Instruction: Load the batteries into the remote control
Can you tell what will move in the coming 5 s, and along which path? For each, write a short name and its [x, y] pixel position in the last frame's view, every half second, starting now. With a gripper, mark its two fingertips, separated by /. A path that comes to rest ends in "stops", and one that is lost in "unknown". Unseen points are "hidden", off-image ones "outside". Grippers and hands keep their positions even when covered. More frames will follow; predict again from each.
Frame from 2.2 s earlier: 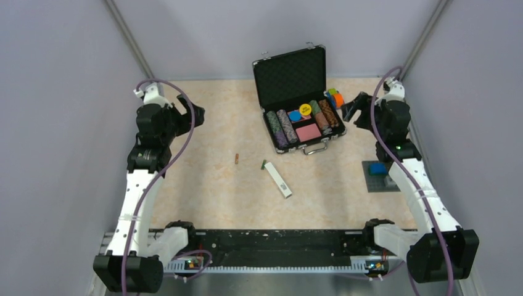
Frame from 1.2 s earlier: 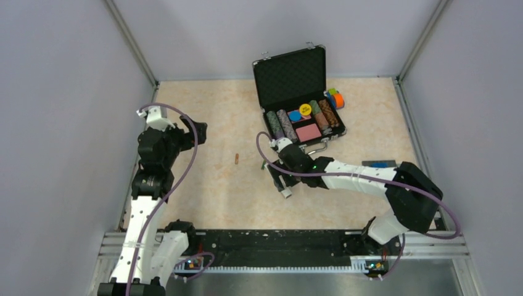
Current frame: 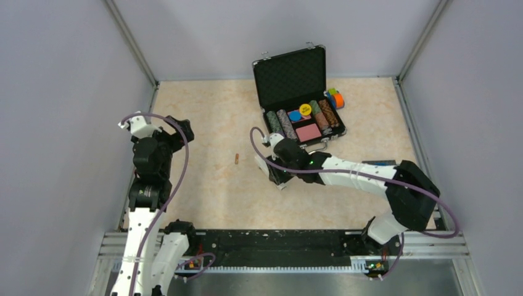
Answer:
white remote control: [270, 172] [261, 133] [260, 122] [251, 122] [249, 130] [247, 129] [247, 131] [247, 132] [236, 112] [228, 89] [230, 94]
white battery cover: [270, 172] [261, 133] [260, 122] [251, 122] [250, 129] [247, 129] [247, 131] [247, 132] [236, 112] [228, 88] [230, 93]
robot's left gripper: [165, 132]/[186, 120] [187, 110]/[207, 107] [205, 101]/[215, 106] [208, 100]/[216, 108] [216, 105]/[225, 102] [228, 116]/[233, 110] [233, 117]/[236, 114] [236, 121]/[237, 120] [225, 109]/[229, 109] [212, 85]/[217, 89] [211, 86]/[217, 91]
robot's right gripper: [271, 177]/[276, 173] [260, 138]/[263, 136] [262, 129]/[259, 127] [250, 129]/[250, 126] [256, 138]/[259, 131] [253, 137]/[257, 130] [251, 138]/[254, 131] [250, 137]/[253, 130] [244, 129]/[265, 111] [243, 86]/[252, 105] [229, 88]/[230, 110]

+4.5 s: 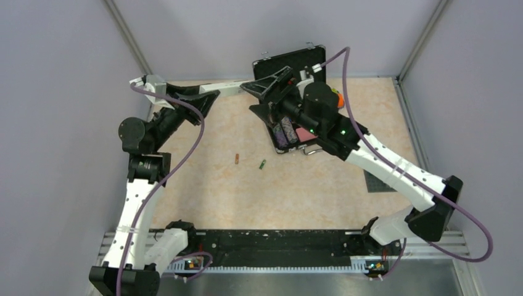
white remote control: [228, 87] [230, 94] [233, 100] [240, 101] [248, 106] [248, 113] [247, 116] [248, 112] [246, 102] [245, 102] [249, 112]
white battery cover: [228, 87] [230, 93] [233, 100] [240, 101] [248, 106] [248, 113] [247, 116] [248, 112] [246, 102] [245, 102] [249, 112]
robot's left gripper: [212, 85]/[217, 89] [211, 86]/[216, 91] [218, 96]/[222, 102] [214, 98]/[229, 112] [227, 113]/[235, 118] [241, 121]/[242, 123] [247, 126]/[248, 128] [250, 121]/[250, 122] [245, 109]/[246, 110] [246, 111]/[246, 112] [241, 108]/[247, 116]
robot's right gripper: [241, 86]/[249, 106] [228, 88]/[230, 111] [231, 86]/[229, 104] [234, 92]/[235, 99] [241, 104]/[244, 104] [238, 109]/[239, 105] [237, 115]/[237, 112] [234, 108]/[238, 102] [236, 99]/[241, 99] [239, 97]/[240, 96] [242, 110]/[243, 106]

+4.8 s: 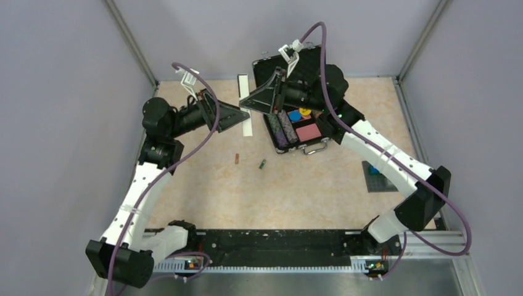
white remote control: [245, 105] [256, 125] [261, 141] [261, 144] [260, 147] [259, 148] [259, 149] [256, 141] [251, 127] [253, 118] [256, 114]
white battery cover: [245, 105] [256, 125] [261, 141] [261, 144] [260, 147] [259, 148] [259, 149] [256, 141] [251, 126] [253, 117] [256, 114]
robot's left gripper: [245, 110]/[248, 113] [242, 117]/[246, 129] [250, 124]/[251, 133] [250, 135]/[251, 144] [250, 137]/[251, 148] [250, 137]/[251, 145] [251, 139]/[251, 145] [245, 136]/[247, 143] [240, 122]/[243, 129] [244, 113]/[246, 121] [245, 107]/[245, 113]
robot's right gripper: [239, 103]/[241, 100] [252, 131]/[252, 126] [253, 144]/[253, 137] [255, 148]/[255, 141] [252, 149]/[252, 143] [251, 149]/[251, 143] [251, 150]/[252, 145] [257, 150]/[260, 131] [268, 123]/[275, 113] [268, 109]/[265, 117] [271, 107]/[264, 116]

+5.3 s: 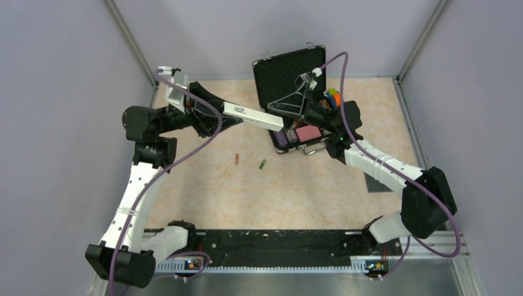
white remote control: [253, 116] [252, 113] [251, 112] [249, 112] [247, 114] [246, 117] [246, 121] [244, 127] [243, 128] [233, 141] [230, 142]
white battery cover: [253, 115] [252, 112] [251, 111] [249, 111] [247, 113] [246, 116] [246, 120] [245, 126] [244, 127] [239, 125] [253, 137]
robot's left gripper: [241, 108]/[242, 117] [240, 105]/[241, 115] [239, 104]/[241, 113] [237, 104]/[238, 113] [234, 104]/[236, 112] [235, 107]/[237, 114] [235, 111]/[237, 118] [234, 118]/[237, 125] [234, 122]/[237, 129] [229, 134]/[234, 139] [220, 136]/[226, 139]
robot's right gripper: [267, 106]/[261, 115] [263, 109]/[258, 116] [261, 110]/[258, 114] [262, 111]/[258, 115] [257, 110]/[255, 115] [256, 117]/[257, 123] [256, 122]/[259, 129] [257, 131]/[261, 137] [260, 136]/[261, 138] [260, 129]/[260, 129] [264, 132]/[264, 132]

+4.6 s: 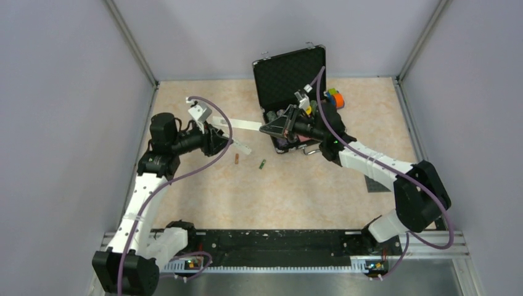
white remote control: [232, 142] [230, 142] [229, 141] [229, 141] [236, 147] [241, 153] [242, 156] [239, 149] [234, 138] [230, 130] [231, 131]
white battery cover: [239, 124] [255, 139] [257, 148] [256, 151] [256, 151] [256, 151] [256, 151] [256, 151] hidden hidden hidden
robot's left gripper: [228, 135]/[232, 140] [220, 136]/[226, 139] [221, 134]/[227, 137] [221, 134]/[227, 137] [227, 137]/[232, 142] [235, 143]/[236, 150] [235, 146]/[236, 154] [233, 139]/[234, 147] [221, 123]/[234, 127] [221, 120]/[228, 116] [226, 125]/[231, 121]
robot's right gripper: [260, 129]/[260, 129] [265, 135]/[265, 135] [270, 147]/[271, 147] [274, 148]/[280, 149] [259, 160]/[269, 156] [260, 163]/[262, 145] [253, 172]/[250, 152] [245, 165]/[244, 158] [239, 145]/[242, 139] stops

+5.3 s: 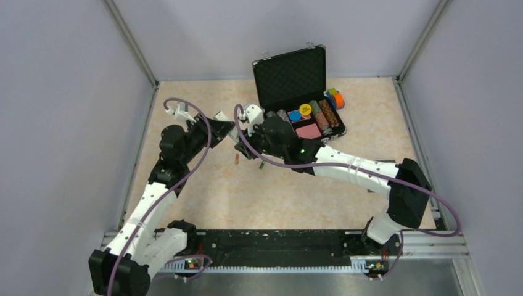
white remote control: [230, 130] [217, 135] [193, 149] [182, 159] [175, 161] [172, 161] [172, 160] [189, 155] [236, 143] [247, 132] [248, 123]
robot's left gripper: [230, 125]/[233, 123] [211, 130]/[215, 128] [186, 142]/[191, 139] [174, 154]/[179, 150] [167, 157]/[171, 153] [163, 157]/[167, 153] [161, 157]/[166, 153] [185, 148]/[190, 145] [238, 135]/[241, 135] [247, 122]/[249, 122] [247, 112]/[248, 111]
robot's right gripper: [236, 146]/[241, 141] [238, 153]/[250, 143] [247, 153]/[252, 152] [238, 161]/[247, 159] [235, 156]/[244, 155] [227, 155]/[237, 154] [235, 156]/[236, 156] [251, 151]/[251, 151] [266, 123]/[266, 123] [258, 125]/[259, 125] [250, 125]/[250, 124]

